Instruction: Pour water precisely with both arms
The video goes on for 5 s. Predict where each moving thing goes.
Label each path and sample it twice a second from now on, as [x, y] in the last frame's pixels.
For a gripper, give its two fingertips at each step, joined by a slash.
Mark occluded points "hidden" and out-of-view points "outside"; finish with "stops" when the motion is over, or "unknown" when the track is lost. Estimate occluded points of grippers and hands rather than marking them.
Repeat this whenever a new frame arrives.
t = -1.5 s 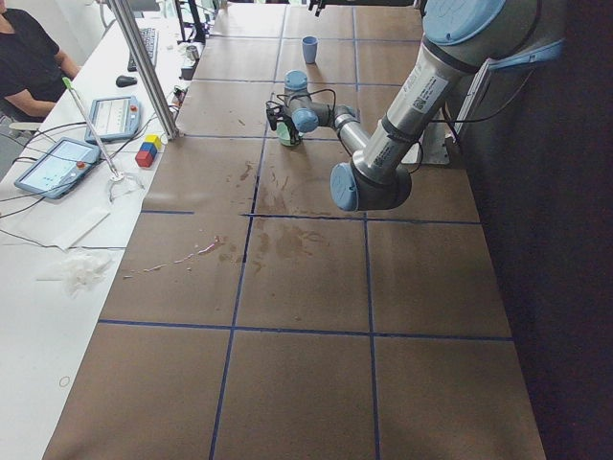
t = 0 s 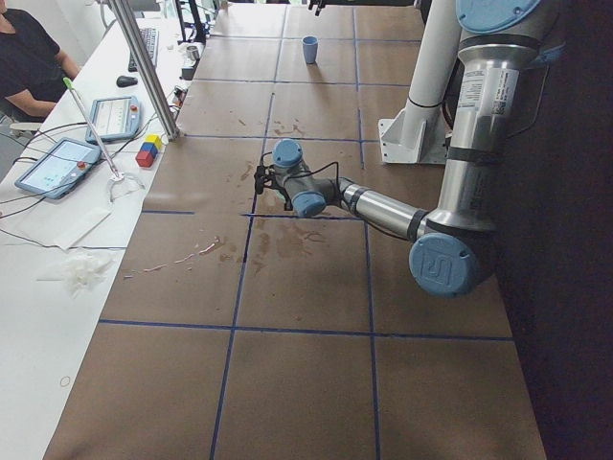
robot's left gripper: [291, 203]/[291, 203] [289, 248]/[290, 247] [293, 268]/[293, 268] [295, 278]/[296, 277] [294, 284]/[297, 271] [272, 282]/[278, 252] [271, 308]/[279, 277] [273, 314]/[282, 281] [299, 328]/[305, 293] [307, 339]/[312, 304] [309, 336]/[313, 301]

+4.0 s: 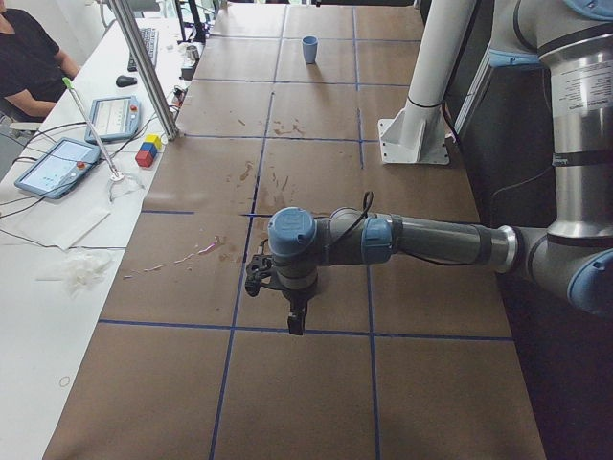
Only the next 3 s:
robot's left gripper: [300, 329]/[306, 294] [308, 340]/[312, 304] [308, 336]/[313, 300] [305, 327]/[310, 292] stops
robot's right gripper: [319, 8]/[315, 1] [322, 11]/[318, 5] [321, 11]/[317, 5] [325, 5]/outside [327, 0]/outside stops

